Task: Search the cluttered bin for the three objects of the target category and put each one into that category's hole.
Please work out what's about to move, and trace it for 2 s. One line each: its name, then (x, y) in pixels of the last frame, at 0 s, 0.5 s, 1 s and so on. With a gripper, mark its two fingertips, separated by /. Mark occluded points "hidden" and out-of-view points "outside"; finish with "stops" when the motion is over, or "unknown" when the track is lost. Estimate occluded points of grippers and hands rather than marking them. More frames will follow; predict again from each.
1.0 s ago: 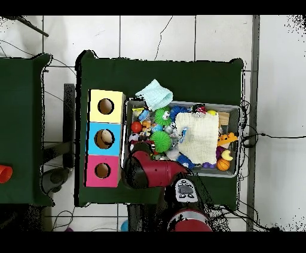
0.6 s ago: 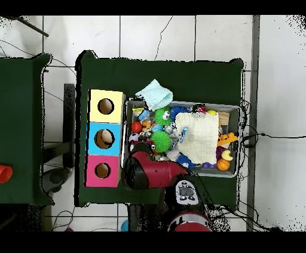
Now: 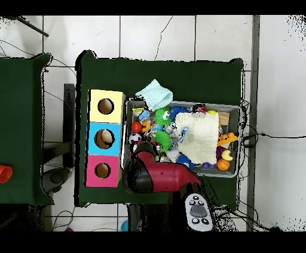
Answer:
small wrapped candy: (150, 134) (151, 132) (147, 134) (138, 137) (125, 142)
gripper: (148, 136)/(148, 136) (150, 134)/(150, 134) (146, 135)/(146, 135) (137, 139)/(137, 139) (127, 142)/(127, 142)

